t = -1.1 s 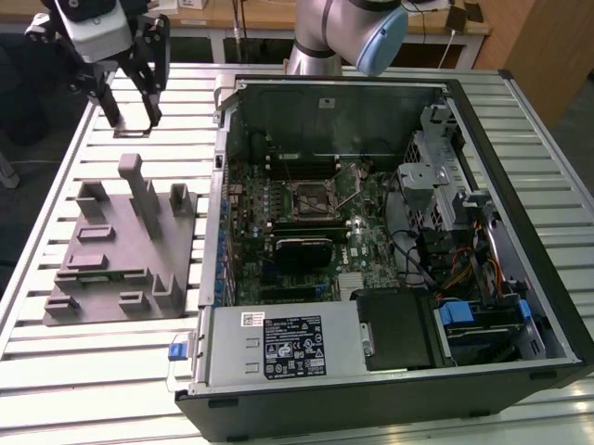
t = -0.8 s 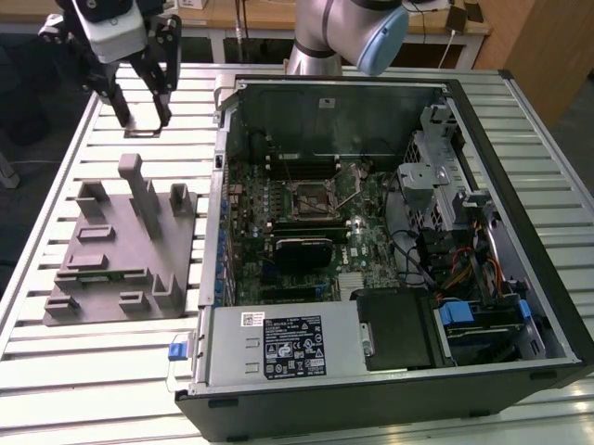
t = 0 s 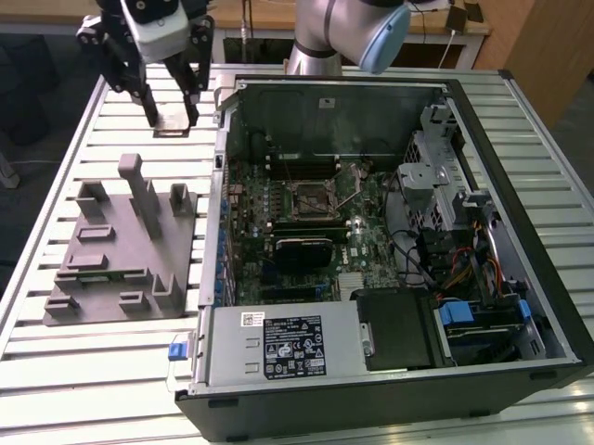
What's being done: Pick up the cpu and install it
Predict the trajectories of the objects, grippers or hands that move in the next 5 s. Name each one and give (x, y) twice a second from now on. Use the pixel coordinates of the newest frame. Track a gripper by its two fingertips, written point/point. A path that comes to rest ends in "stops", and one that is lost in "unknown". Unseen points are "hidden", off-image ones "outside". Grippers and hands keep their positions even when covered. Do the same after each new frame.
silver cpu chip: (172, 120) (190, 119) (207, 119) (225, 119) (242, 119) (259, 119) (273, 120) (282, 122) (286, 126) (289, 130) (292, 134)
robot gripper: (153, 124)/(193, 123) (171, 124)/(210, 123) (189, 124)/(228, 123) (206, 124)/(245, 123) (224, 124)/(262, 123) (240, 124)/(278, 123) (254, 125)/(292, 125) (264, 128)/(302, 128) (267, 132)/(305, 132) (271, 136)/(308, 136) (274, 140)/(311, 140)

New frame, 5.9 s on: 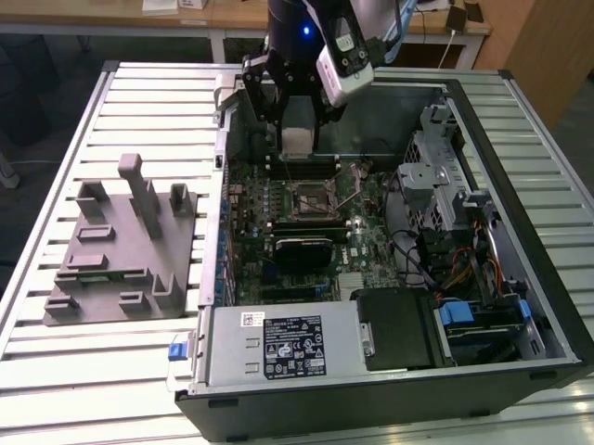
silver cpu chip: (297, 143) (302, 149) (306, 155) (310, 159) (311, 161) (312, 163) (313, 166) (314, 170) stops
robot gripper: (280, 148)/(316, 148) (284, 154)/(320, 155) (288, 159)/(323, 160) (292, 164)/(327, 165) (294, 166)/(328, 167) (296, 168)/(329, 169) (297, 170)/(330, 171) (298, 173)/(330, 174) stops

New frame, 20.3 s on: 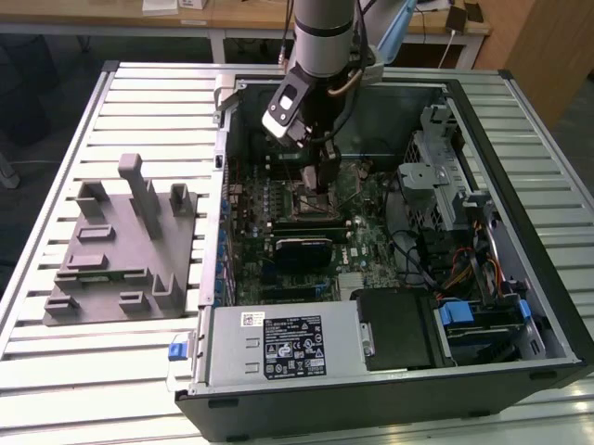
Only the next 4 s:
silver cpu chip: (315, 176) (315, 177) (315, 178) (315, 179) (315, 180) (315, 182) (316, 184) stops
robot gripper: (310, 169)/(321, 193) (312, 169)/(320, 194) (313, 170)/(320, 195) (314, 171)/(319, 196) (314, 172)/(319, 197) (314, 174)/(320, 199) (315, 176)/(320, 201) stops

